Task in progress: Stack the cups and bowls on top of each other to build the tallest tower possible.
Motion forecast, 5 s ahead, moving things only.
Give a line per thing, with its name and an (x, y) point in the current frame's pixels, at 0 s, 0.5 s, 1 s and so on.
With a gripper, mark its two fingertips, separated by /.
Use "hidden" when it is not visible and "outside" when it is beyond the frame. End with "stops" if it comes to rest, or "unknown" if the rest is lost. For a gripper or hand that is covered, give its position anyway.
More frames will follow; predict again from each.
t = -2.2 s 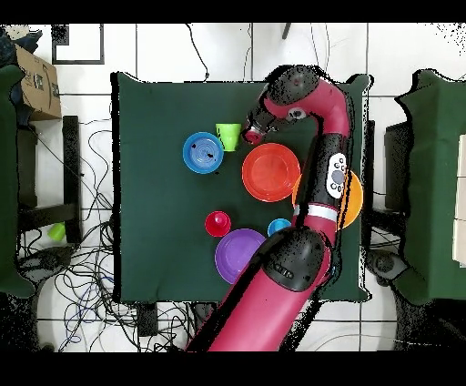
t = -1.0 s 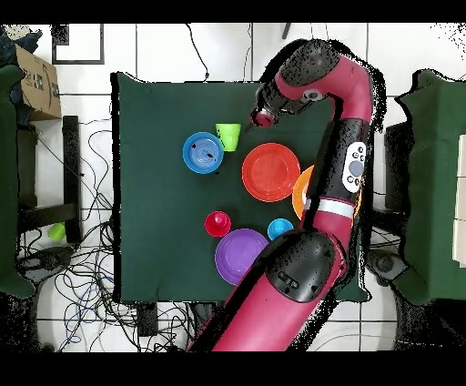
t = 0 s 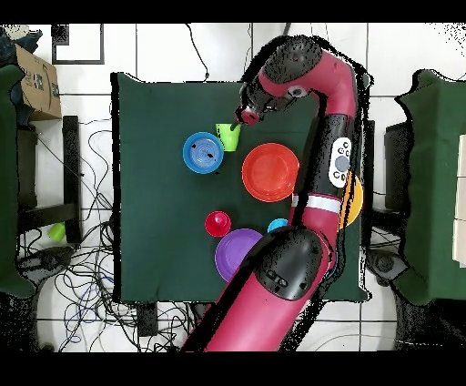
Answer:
green cup: (229, 137) (229, 137) (229, 137) (229, 137) (230, 138) (232, 139) (233, 139) (234, 142) (234, 147) (235, 146) (239, 144)
gripper: (231, 126)/(234, 114) (225, 125)/(228, 113) (227, 131)/(229, 120) (227, 134)/(230, 124) (229, 137)/(232, 127) (232, 146)/(235, 136) (234, 147)/(236, 137) (232, 157)/(234, 148) (232, 164)/(233, 154) (232, 161)/(232, 150) (232, 160)/(235, 148)

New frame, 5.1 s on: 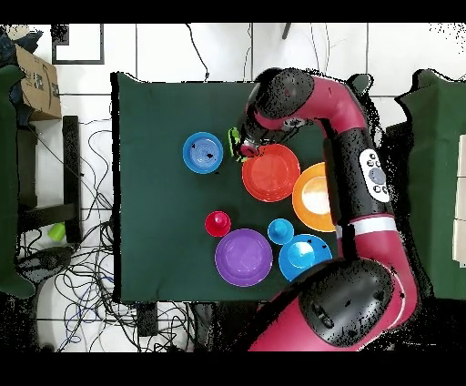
green cup: (240, 143) (249, 135) (254, 134) (258, 132) hidden hidden hidden hidden hidden hidden (213, 92)
gripper: (234, 158)/(238, 147) (242, 149)/(250, 138) (245, 155)/(254, 145) (251, 141)/(251, 141) (252, 139)/(252, 139) (243, 139)/(243, 139) (213, 128)/(213, 128) (182, 115)/(182, 115) (176, 103)/(176, 103) (196, 107)/(196, 107) (200, 100)/(200, 100)

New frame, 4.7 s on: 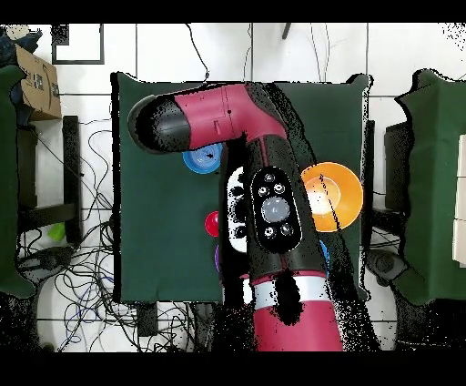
green cup: hidden (214, 92) (217, 93) (211, 123) (209, 144) (209, 147) (207, 150) (201, 155) (206, 156) (209, 153) (208, 148)
gripper: (198, 106)/(198, 106) (200, 98)/(200, 98) (204, 95)/(204, 95) (199, 125)/(199, 125) (195, 147)/(195, 147) (197, 150)/(197, 150) (195, 154)/(195, 154) (188, 158)/(188, 158) (194, 159)/(194, 159) (198, 156)/(198, 156) (196, 150)/(196, 150)

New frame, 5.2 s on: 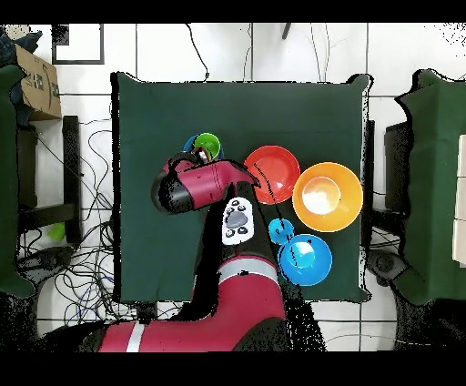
green cup: (207, 146) (206, 147) (206, 152) (204, 156) (202, 157) (202, 157) (201, 158) (199, 155) (198, 152) stops
gripper: (195, 149)/(195, 149) (194, 148)/(194, 148) (194, 156)/(194, 156) (193, 160)/(193, 160) (191, 161)/(191, 161) (191, 161)/(191, 161) (191, 161)/(191, 161) (188, 158)/(188, 158) (188, 154)/(188, 154) stops

